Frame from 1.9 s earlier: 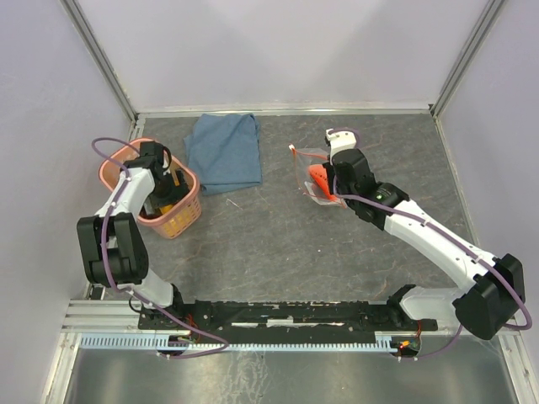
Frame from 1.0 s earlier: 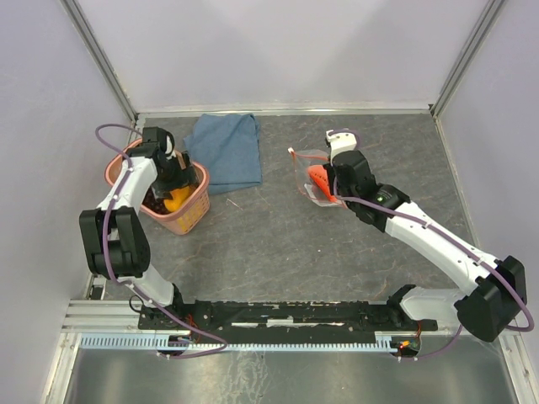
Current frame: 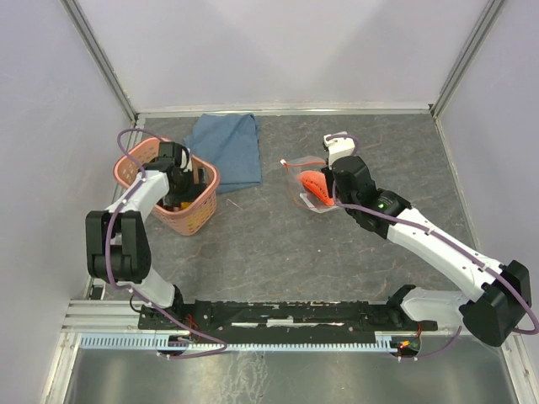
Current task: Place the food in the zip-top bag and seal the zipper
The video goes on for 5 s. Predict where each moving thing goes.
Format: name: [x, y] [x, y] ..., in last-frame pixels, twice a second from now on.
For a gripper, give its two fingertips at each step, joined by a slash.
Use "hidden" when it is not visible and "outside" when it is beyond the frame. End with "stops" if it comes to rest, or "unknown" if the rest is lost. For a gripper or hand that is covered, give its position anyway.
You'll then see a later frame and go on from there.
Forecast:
clear zip-top bag: [312, 183] [312, 183] [312, 183] [312, 182] [311, 180] [309, 180] [304, 183] [298, 186] [296, 190] [298, 192] [300, 195]
watermelon slice: [317, 187] [317, 187] [317, 187] [316, 185] [315, 184] [313, 184] [307, 189] [300, 193] [297, 196] [297, 198] [301, 200]
yellow mango: [185, 202] [183, 206] [183, 210] [182, 212] [182, 213] [179, 208] [182, 185] [216, 162] [259, 164] [281, 168] [285, 181]
orange fruit: hidden hidden [189, 189] [188, 192] [187, 196] [186, 200] [183, 203] [184, 204] hidden hidden [183, 200]
dark purple grapes: [167, 203] [165, 206] [164, 210] [163, 212] [163, 213] [162, 214] [162, 213] [163, 212] hidden [157, 207] [157, 207]
robot's left gripper: [182, 206]/[206, 202] [186, 207]/[205, 203] [178, 215]/[200, 208] [183, 230]/[206, 222] [182, 222]/[200, 216] [173, 210]/[191, 203] [171, 186]/[190, 179] [212, 171]/[229, 171] [265, 168]/[278, 177] [287, 167]/[297, 183] [289, 177]/[297, 195]
robot's right gripper: [332, 174]/[332, 174] [332, 174]/[332, 174] [332, 173]/[332, 173] [332, 174]/[332, 174] [331, 174]/[331, 174] [327, 175]/[327, 175] [322, 173]/[322, 173] [314, 176]/[314, 176] [307, 179]/[307, 179] [302, 183]/[302, 183] [301, 185]/[301, 185]

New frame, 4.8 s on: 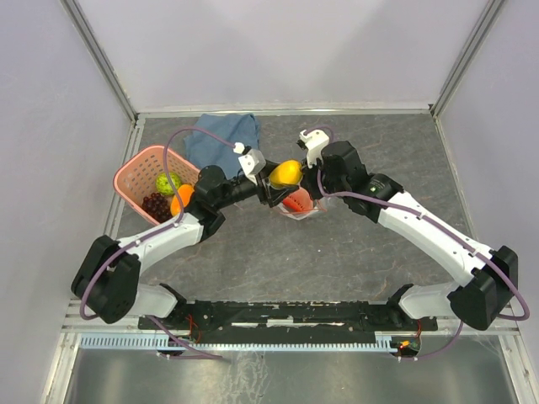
clear zip-top bag: [299, 193] [300, 197] [304, 200] [307, 200] [303, 198] [302, 198] [298, 195] [298, 195] [297, 194] [299, 193] [302, 194]
watermelon slice: [298, 199] [304, 201] [309, 198] [311, 198] [305, 200] [307, 201] hidden [303, 201] [301, 199] [304, 198] [308, 199]
yellow mango: [286, 173] [285, 190] [289, 196] [292, 198] [283, 193] [290, 199] [294, 203] [292, 197] [284, 192] [288, 190] [289, 187]
robot's left gripper: [290, 169]/[299, 186] [287, 185]/[295, 203] [290, 191]/[297, 209] [294, 196]/[301, 214] [278, 189]/[288, 207] [292, 193]/[299, 213] [298, 195]/[303, 217] [292, 190]/[299, 210] [284, 186]/[291, 204] stops

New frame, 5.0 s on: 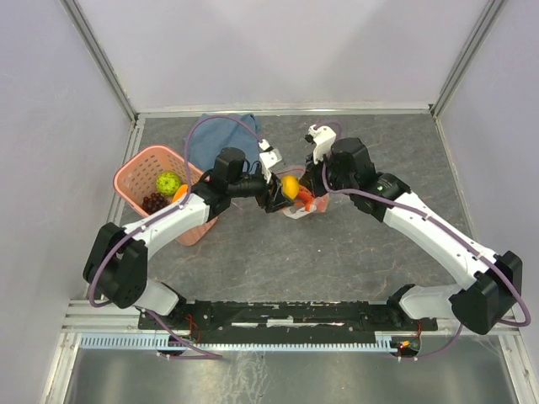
clear zip-top bag: [302, 194] [298, 192] [292, 195] [288, 196] [287, 195] [287, 193] [289, 193] [291, 193] [300, 185] stops
watermelon slice: [308, 199] [305, 201] [305, 204] [303, 205] [302, 204] [301, 202] [288, 205] [276, 208] [290, 196] [295, 194] [291, 198]
yellow mango: [289, 187] [289, 181] [283, 192] [287, 199] [288, 200] [287, 200] [291, 204] [294, 208] [308, 195] stops
robot's left gripper: [285, 188]/[293, 202] [282, 182]/[293, 193] [277, 187]/[293, 195] [264, 186]/[284, 191] [250, 195]/[266, 195] [266, 188]/[266, 188] [271, 180]/[271, 180] [276, 178]/[276, 178] [272, 171]/[273, 171] [249, 165]/[272, 163] [187, 177]/[215, 166]
robot's right gripper: [299, 181]/[299, 181] [295, 185]/[295, 185] [292, 184]/[292, 184] [295, 185]/[295, 185] [295, 183]/[295, 183] [305, 184]/[305, 184] [315, 179]/[318, 177] [307, 176]/[308, 176] [315, 158]/[315, 158] [314, 160]/[314, 160] [315, 163]/[315, 163]

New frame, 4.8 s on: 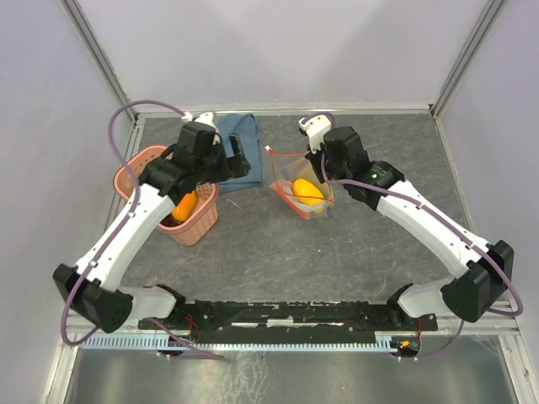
orange fruit: [184, 205] [183, 205] [183, 204] [184, 204] [187, 204] [186, 201] [181, 190] [175, 175] [193, 159] [236, 157] [269, 158]
robot's left gripper: [220, 172]/[248, 166] [168, 194]/[194, 181] [167, 206]/[188, 192] [171, 212]/[192, 199] [181, 218]/[198, 207] [179, 211]/[193, 202] [174, 208]/[188, 200] [167, 193]/[181, 184] [172, 171]/[186, 163] [226, 173]/[239, 169] [254, 167]/[267, 165]

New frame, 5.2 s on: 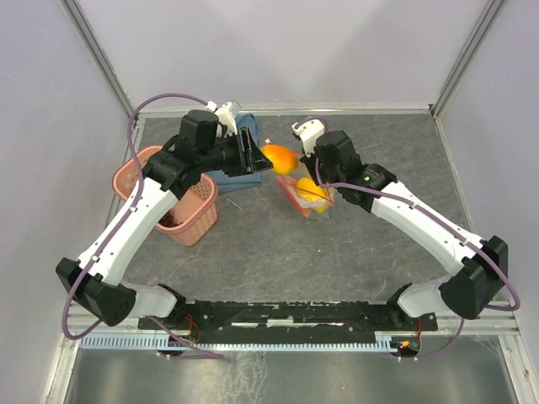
yellow mango: [312, 194] [314, 191] [318, 190] stops
orange fruit: [279, 159] [294, 187] [306, 207] stops
bumpy green fruit: hidden hidden hidden [168, 184] [168, 184] [168, 184] [168, 184] [168, 183] [166, 185] [165, 176] [193, 171]
robot's left gripper: [261, 167]/[272, 165] [268, 167]/[268, 167] [243, 170]/[254, 167] [173, 174]/[195, 162] [158, 193]/[180, 177] [151, 194]/[169, 176] [155, 194]/[173, 177] [157, 188]/[173, 174] [156, 191]/[172, 176] [147, 179]/[165, 163] [170, 173]/[188, 159]

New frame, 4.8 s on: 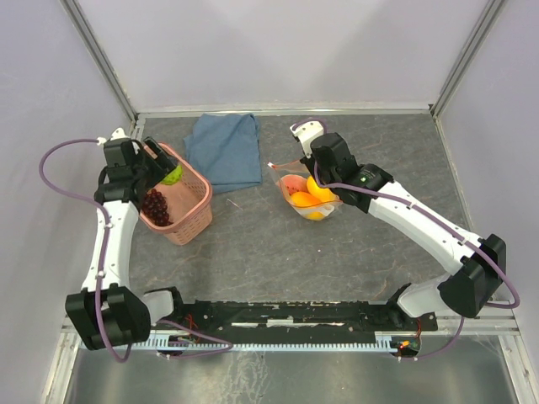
yellow mango: [322, 189] [321, 190] [320, 191] [321, 193] [322, 195] [322, 196] [323, 196] [324, 196] [308, 198] [283, 201] [296, 196]
orange fruit: [307, 205] [307, 205] [306, 206] [304, 206] [303, 206] [303, 206] [303, 205] [302, 205] [292, 206] [276, 207] [286, 208]
bumpy green fruit: [170, 173] [227, 168] [269, 171] [290, 175] [291, 181] [290, 183] [295, 187] [308, 194] [307, 196] [299, 196] [306, 197]
robot's left gripper: [159, 175]/[176, 160] [218, 163]/[237, 157] [266, 163]/[283, 162] [284, 171]/[303, 171] [278, 179]/[299, 177] [277, 176]/[299, 174] [275, 178]/[300, 176] [262, 177]/[288, 173] [273, 192]/[284, 189] [284, 182]/[284, 182] [280, 188]/[280, 188]

